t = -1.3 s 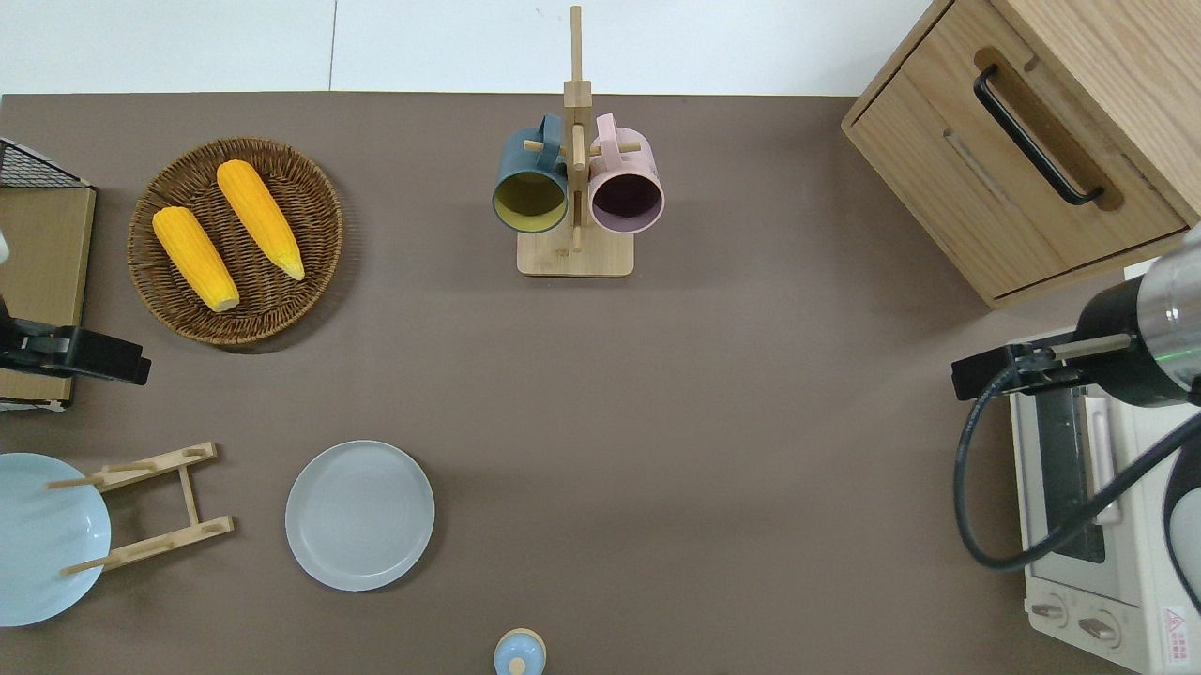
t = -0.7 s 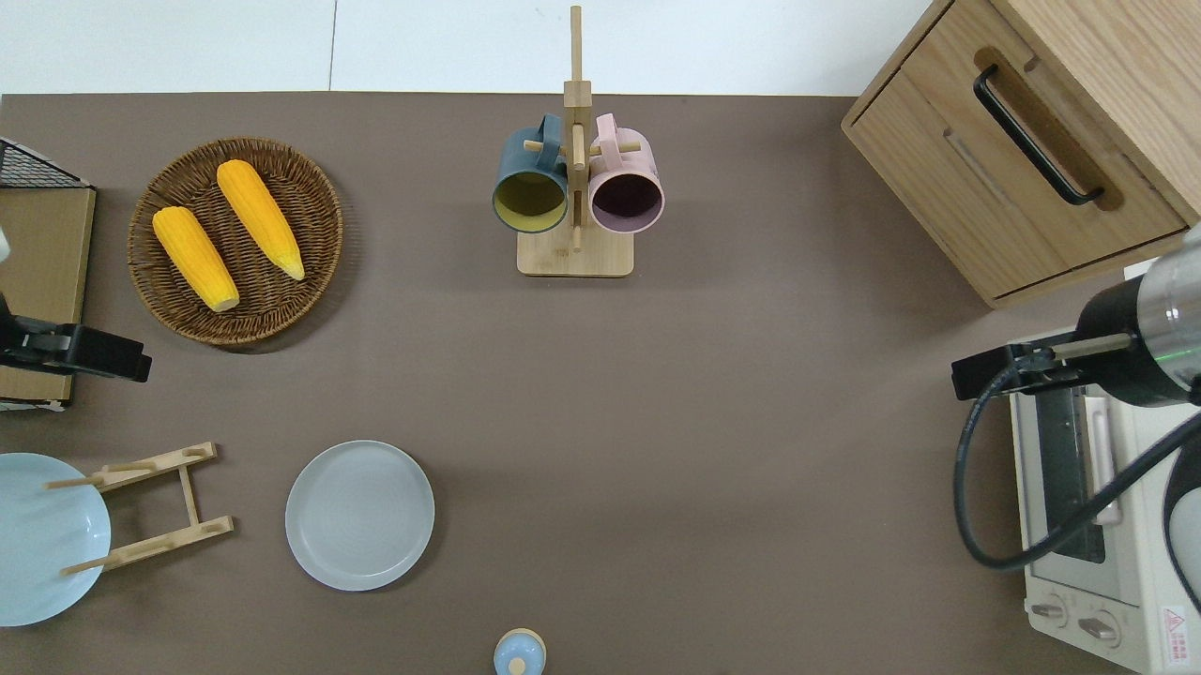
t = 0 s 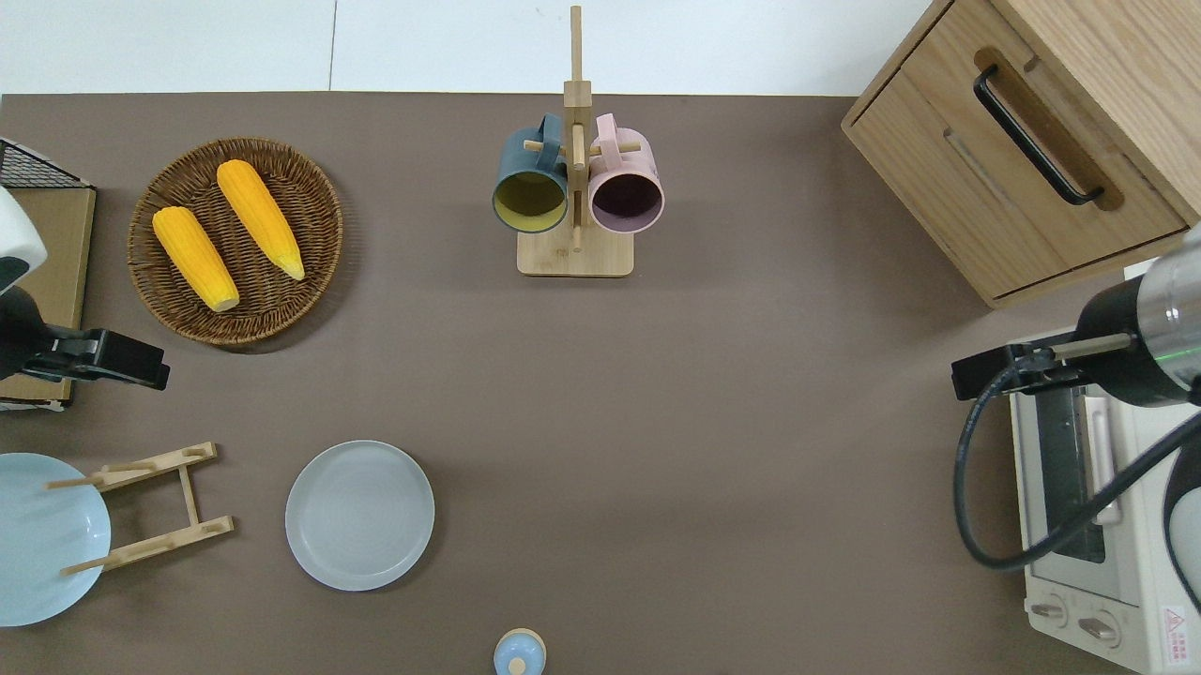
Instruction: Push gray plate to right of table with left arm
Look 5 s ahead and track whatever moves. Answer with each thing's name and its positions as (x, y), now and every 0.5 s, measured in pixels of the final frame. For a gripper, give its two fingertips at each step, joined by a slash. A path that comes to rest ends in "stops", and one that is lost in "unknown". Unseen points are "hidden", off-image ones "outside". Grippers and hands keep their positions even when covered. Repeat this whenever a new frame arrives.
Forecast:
gray plate: (360, 516) (360, 516) (360, 516) (360, 516) (360, 516) (360, 516) (360, 516) (359, 515) (368, 503) (382, 492) (454, 474)
robot's left gripper: (162, 380)/(64, 374) (183, 427)/(89, 422) (232, 483)/(147, 481) (284, 503)/(206, 502) (301, 503)/(227, 503) (308, 499)/(239, 502) (317, 506)/(251, 508) (303, 505)/(274, 506) (294, 503)/(289, 503) (315, 492)/(313, 492) (370, 474)/(368, 475)

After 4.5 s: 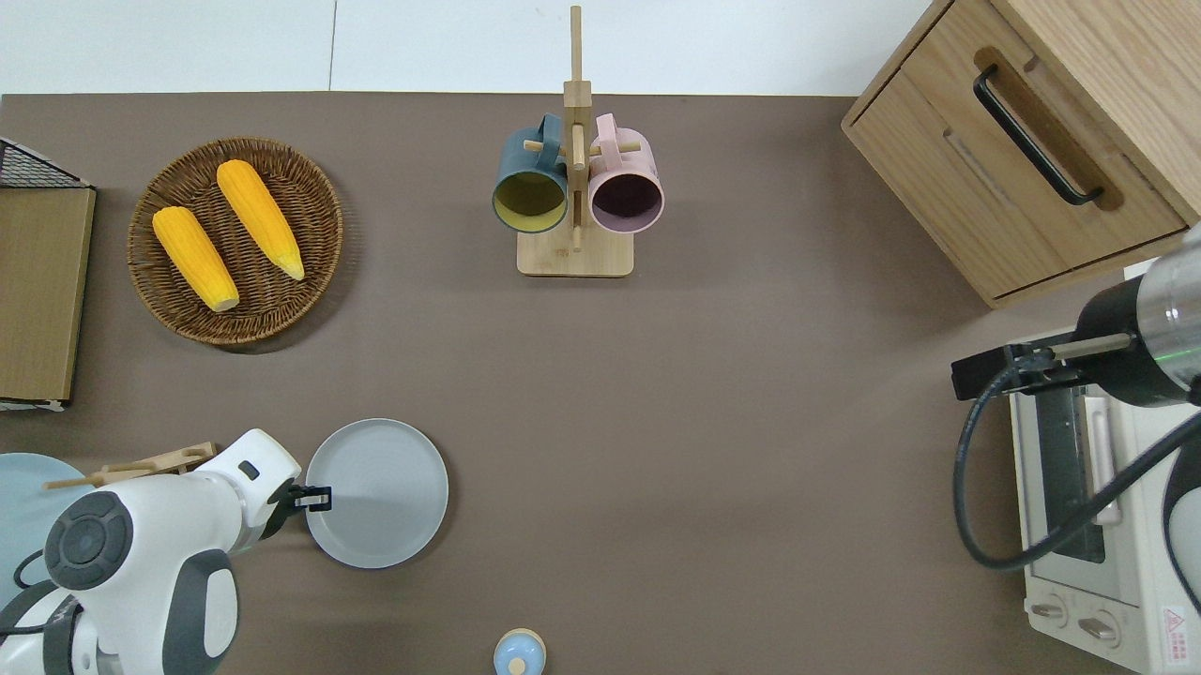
gray plate: (377, 493) (449, 475) (522, 458) (613, 439) (705, 421) (732, 413) stops
robot's left gripper: (313, 493)/(311, 493) (364, 476)/(361, 476) (455, 460)/(453, 461) (565, 441)/(563, 441) (640, 429)/(638, 429) (668, 424)/(662, 425) (671, 413)/(609, 423) (579, 400)/(509, 403) (492, 402)/(413, 402) (346, 396)/(255, 393) (180, 385)/(83, 368)

